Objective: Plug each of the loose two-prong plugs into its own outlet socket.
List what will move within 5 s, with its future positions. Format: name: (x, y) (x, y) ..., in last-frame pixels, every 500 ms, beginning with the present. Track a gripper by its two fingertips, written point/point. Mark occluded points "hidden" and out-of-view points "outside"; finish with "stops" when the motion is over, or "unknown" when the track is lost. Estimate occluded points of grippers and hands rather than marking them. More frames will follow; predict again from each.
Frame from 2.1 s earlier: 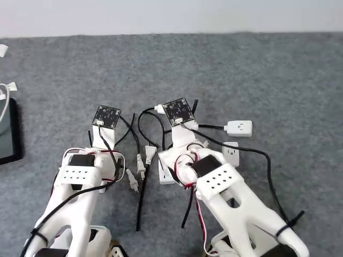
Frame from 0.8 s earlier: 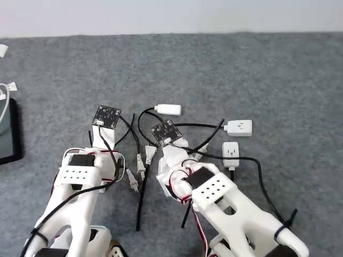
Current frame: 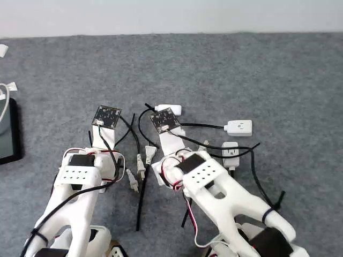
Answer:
white outlet socket with black cord: (167, 171) (168, 169) (170, 166) (171, 162) (173, 159) (173, 159) (173, 159) (173, 159) hidden hidden hidden
white two-prong plug with black cord: (150, 153) (150, 153) (150, 153) (150, 153) (150, 153) (151, 154) (159, 156) stops
white two-prong plug with black cord: (141, 167) (141, 167) (141, 167) (141, 167) (141, 167) (144, 166) (151, 170) stops
left gripper: (98, 170)/(110, 172) (98, 170)/(110, 172) (98, 170)/(110, 172) (98, 170)/(110, 172) (122, 166)/(133, 169) (136, 160)/(145, 164) (152, 157)/(159, 163) (145, 165)/(151, 173) (154, 160)/(157, 170) (158, 158)/(167, 166) (160, 158)/(176, 162)
right gripper: (176, 155)/(184, 152) (176, 156)/(184, 153) (175, 157)/(184, 153) (174, 158)/(184, 154) (193, 158)/(205, 156) (188, 157)/(200, 153) (220, 153)/(230, 145) (212, 153)/(216, 142) (221, 155)/(229, 146) (230, 154)/(240, 148) (238, 151)/(249, 149)

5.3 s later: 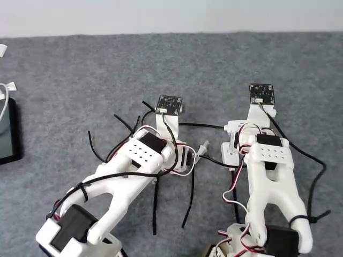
white two-prong plug with black cord: (184, 156) (185, 156) (186, 154) (189, 151) (209, 140) (271, 161) (315, 189) (314, 202) (309, 209) hidden (309, 209)
white outlet socket with curved black cord: (169, 109) (170, 108) (171, 108) (173, 108) (179, 102) (178, 103) stops
left gripper: (161, 157)/(182, 160) (165, 158)/(180, 159) (168, 156)/(180, 157) (170, 154)/(182, 155) (190, 142)/(202, 143) (249, 154)/(260, 159) (292, 179)/(301, 188) (294, 190)/(302, 201) (272, 174)/(283, 188) (204, 110)/(218, 118) (79, 132)/(95, 130)
right gripper: (242, 150)/(255, 150) (241, 150)/(254, 150) (240, 150)/(252, 150) (263, 156)/(275, 159) (317, 188)/(326, 196) outside outside outside outside (330, 169)/(340, 176) (269, 158)/(282, 161)

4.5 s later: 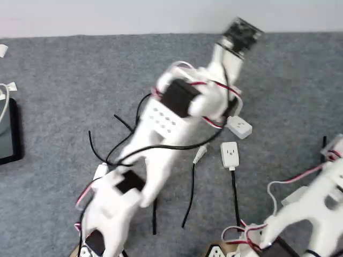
white two-prong plug with black cord: (201, 153) (201, 153) (201, 153) (201, 153) (201, 153) (201, 153) (201, 153) (201, 153) (198, 152) (195, 151) (193, 151)
white outlet socket with black cord: (230, 155) (230, 155) (230, 155) (230, 155) (229, 156) (227, 157) (224, 158) (221, 160) (211, 160) (204, 160) (201, 160)
left gripper: (204, 110)/(218, 118) (79, 132)/(95, 130) (71, 172)/(85, 170) (71, 181)/(83, 179) (72, 181)/(84, 180) (73, 182)/(85, 180) stops
right gripper: (330, 169)/(340, 176) (269, 158)/(282, 161) (242, 151)/(256, 152) (235, 150)/(249, 149) (231, 149)/(244, 147) (231, 149)/(243, 148) (231, 150)/(244, 149) (232, 150)/(245, 150) (221, 152)/(233, 150) (210, 155)/(222, 153) (203, 156)/(216, 153)

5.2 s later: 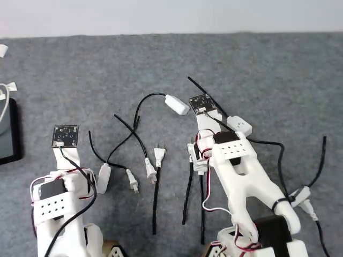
white outlet socket with black cord: (200, 160) (200, 158) (202, 158) (202, 158) (202, 158) (202, 158) (203, 156) (204, 155) (183, 158) (172, 163) (174, 160)
white outlet socket with black cord: (103, 179) (103, 179) (114, 179) stops
left gripper: (75, 182)/(87, 181) (75, 182)/(87, 181) (109, 174)/(123, 175) (167, 156)/(182, 158) (192, 157)/(210, 159) (194, 157)/(211, 159) (195, 154)/(211, 157) (196, 153)/(212, 157) (176, 155)/(191, 160) (165, 161)/(181, 165) (165, 159)/(182, 161)
right gripper: (202, 155)/(214, 152) (202, 151)/(215, 147) (227, 163)/(241, 162) (252, 163)/(266, 165) stops

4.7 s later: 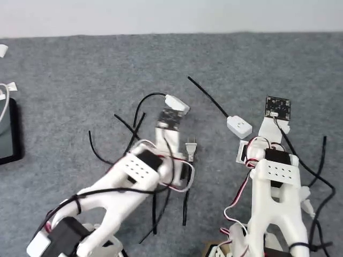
white outlet socket with black cord: (172, 165) (175, 157) (171, 152) (167, 151) stops
left gripper: (164, 164)/(180, 168) (166, 156)/(183, 157) (160, 152)/(179, 151) (155, 150)/(174, 152) (149, 154)/(166, 158) (137, 159)/(152, 162) (124, 159)/(139, 161) (118, 158)/(132, 160) (108, 156)/(121, 157) stops
right gripper: (251, 162)/(264, 164) (251, 162)/(264, 164) (250, 162)/(264, 164) (250, 162)/(264, 164) (230, 164)/(244, 163) (206, 169)/(219, 164) (199, 178)/(207, 170) (208, 190)/(203, 178) (208, 185)/(201, 173) (202, 170)/(195, 159) (196, 158)/(189, 146)

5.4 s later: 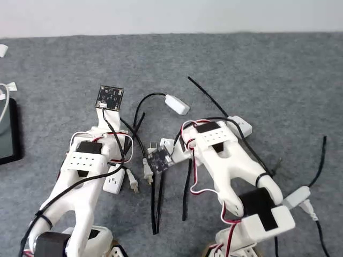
white two-prong plug with black cord: (191, 146) (191, 146) (191, 146) (191, 146) (190, 145) (189, 145) (189, 145) (189, 145) (186, 148) (203, 172) (212, 170)
right gripper: (193, 154)/(188, 143) (183, 149)/(194, 141) (197, 144)/(210, 141) (190, 154)/(197, 143) (188, 161)/(191, 148) (186, 164)/(192, 154) (183, 162)/(197, 157) (181, 161)/(194, 156) (182, 155)/(190, 152) (219, 167)/(226, 156) (230, 153)/(237, 144)

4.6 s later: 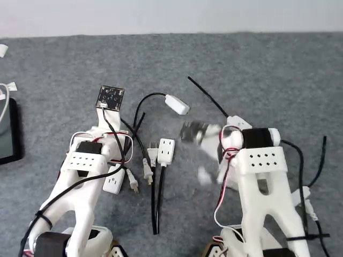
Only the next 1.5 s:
white two-prong plug with black cord: (207, 176) (213, 168) (219, 160) (223, 156)
right gripper: (227, 170)/(233, 157) (230, 149)/(239, 140) (234, 128)/(245, 124) (236, 116)/(248, 114)

